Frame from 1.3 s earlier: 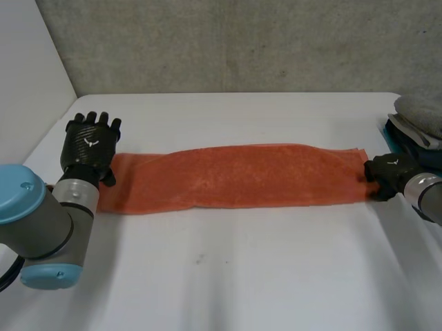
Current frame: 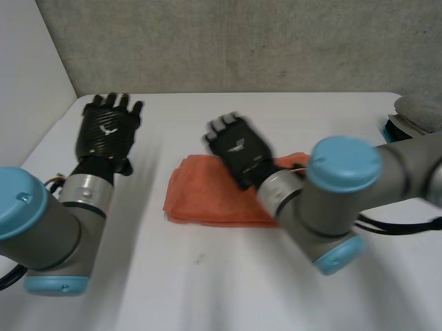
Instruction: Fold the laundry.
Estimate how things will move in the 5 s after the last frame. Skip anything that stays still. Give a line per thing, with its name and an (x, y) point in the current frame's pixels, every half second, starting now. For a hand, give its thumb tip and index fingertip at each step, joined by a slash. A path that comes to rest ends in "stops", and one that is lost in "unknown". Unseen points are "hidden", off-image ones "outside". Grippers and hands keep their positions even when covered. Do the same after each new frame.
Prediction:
orange towel: (245, 192) (253, 192) (258, 192) (258, 192) (258, 192) (258, 192) (257, 192) (255, 192) (268, 193) (251, 197) (246, 197)
left robot hand: (128, 171)/(139, 103) (178, 176)/(193, 106) (162, 178)/(176, 109) (153, 182)/(166, 113) (154, 184)/(168, 116) (155, 186)/(169, 119) (154, 187)/(168, 119) (154, 188)/(169, 120) (155, 188)/(169, 121) (166, 168)/(181, 95) (215, 197)/(225, 134)
right robot hand: (243, 188)/(207, 138) (319, 193)/(300, 149) (293, 187)/(271, 141) (318, 200)/(303, 162) (332, 209)/(323, 181) (339, 218)/(327, 190) (340, 195)/(331, 174) (333, 199)/(319, 176) (335, 183)/(315, 155) (279, 196)/(244, 151) (275, 201)/(252, 153)

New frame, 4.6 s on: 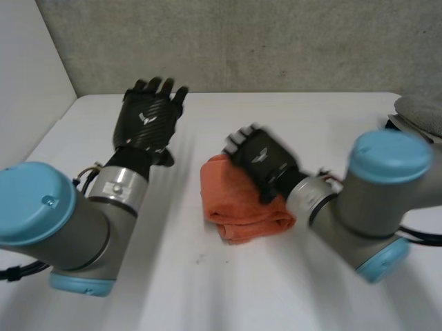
orange towel: (246, 197) (247, 197) (249, 198) (246, 194) (244, 191) (247, 174) (279, 179) (279, 178) (301, 150) (354, 81) (423, 48)
left robot hand: (169, 163)/(184, 89) (227, 206)/(235, 146) (218, 224)/(231, 166) (219, 209)/(244, 145) (220, 194)/(258, 124) (215, 192)/(250, 122) (212, 189)/(245, 119) (212, 191)/(245, 121) (212, 192)/(245, 123) (213, 192)/(246, 123) (216, 193)/(248, 123)
right robot hand: (264, 200)/(227, 151) (278, 201)/(258, 153) (280, 205)/(263, 159) (271, 215)/(251, 164) (261, 225)/(240, 169) (274, 196)/(256, 164) (306, 208)/(274, 161) (311, 205)/(280, 159) (334, 168)/(307, 127) (383, 82)/(367, 47) outside

